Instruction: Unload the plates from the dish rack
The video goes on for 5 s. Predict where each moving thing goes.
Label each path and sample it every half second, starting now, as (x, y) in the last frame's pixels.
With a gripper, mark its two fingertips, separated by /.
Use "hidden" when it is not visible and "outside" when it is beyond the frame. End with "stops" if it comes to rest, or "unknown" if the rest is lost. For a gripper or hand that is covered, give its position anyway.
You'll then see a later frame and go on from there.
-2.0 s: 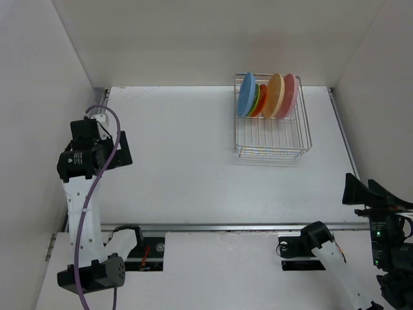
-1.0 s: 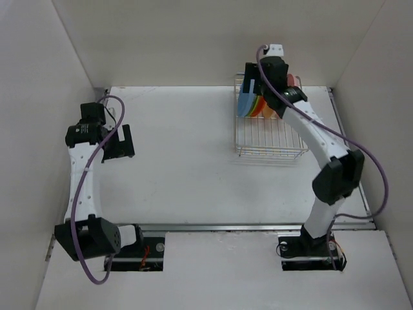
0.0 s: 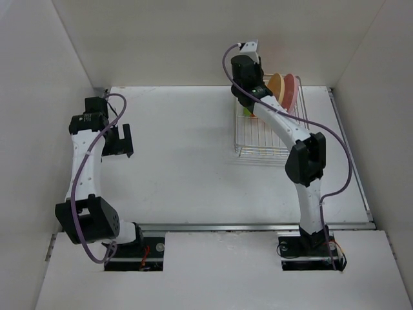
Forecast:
blue plate: hidden (199, 87) (165, 157) (166, 163) stops
small green plate: (252, 100) hidden (252, 100) (252, 100) (252, 100) (252, 100) (252, 100) (237, 66) (196, 116) (190, 128) (191, 128)
robot's right gripper: (259, 71)/(262, 71) (218, 72)/(222, 72) (171, 154)/(173, 154) (172, 151)/(186, 148) (245, 69)/(258, 71) (254, 95)/(260, 96) (260, 98)/(261, 99) (259, 67)/(259, 67) (200, 123)/(200, 123) (200, 121)/(210, 123) (255, 72)/(271, 76)

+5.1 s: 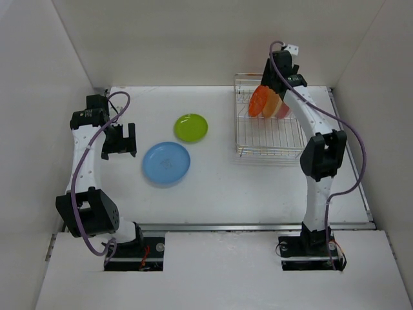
small orange plate: (258, 101) (260, 102) (262, 103) (258, 101) (257, 101) (257, 101) (259, 101) (265, 65) (199, 130) (189, 135) (192, 122)
robot's left gripper: (109, 158)/(134, 155) (109, 158)/(135, 155) (110, 158)/(135, 155) (110, 158)/(135, 155) (110, 158)/(135, 155) (110, 159)/(136, 156) (111, 160)/(136, 157) (116, 154)/(140, 152) (155, 134)/(173, 137) (176, 142)/(177, 142) (180, 123)/(181, 123)
robot's right gripper: (267, 81)/(283, 84) (263, 99)/(277, 101) (274, 82)/(291, 84) (259, 87)/(268, 87) (259, 95)/(268, 96) (262, 97)/(271, 98) (268, 99)/(268, 99) (279, 68)/(279, 68) (210, 134)/(210, 134) (202, 134)/(202, 134) (205, 118)/(219, 116)

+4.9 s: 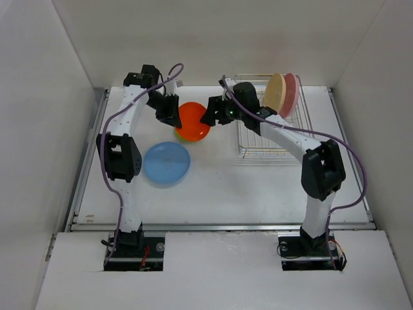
pale yellow plate: (274, 96) (274, 96) (274, 96) (274, 96) (272, 96) hidden (190, 104) (168, 162) (167, 166) stops
robot's left gripper: (180, 127)/(181, 127) (180, 130)/(182, 130) (169, 134)/(184, 131) (148, 117)/(168, 118) (133, 129)/(155, 132) (133, 129)/(156, 132) (87, 138)/(114, 138) (85, 152)/(112, 151) (88, 152)/(115, 150) (94, 154)/(120, 152) (96, 155)/(122, 155)
robot's right gripper: (201, 121)/(213, 118) (220, 107)/(236, 105) (233, 108)/(253, 107) (274, 81)/(295, 86) (280, 94)/(283, 94) (298, 71)/(301, 71) (201, 102)/(204, 101) (174, 157)/(182, 154) (189, 152)/(206, 146) (278, 74)/(302, 80) (292, 98)/(294, 98)

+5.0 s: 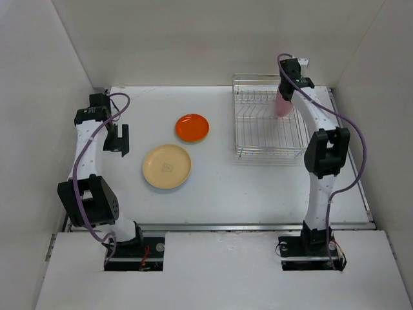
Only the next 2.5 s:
pale yellow plate: (166, 166) (166, 166) (164, 168) (159, 174) stops
pink plate: (286, 94) (294, 50) (192, 104) (162, 167) (159, 171) (159, 172)
robot's left gripper: (96, 155)/(122, 155) (96, 156)/(122, 155) (90, 154)/(118, 152) (89, 158)/(117, 157) (90, 159)/(118, 158) (82, 160)/(110, 155)
robot's right gripper: (295, 98)/(296, 98) (308, 63)/(311, 64) (180, 136)/(182, 135) (171, 161)/(180, 156) (195, 154)/(213, 145) (285, 131)/(310, 137)

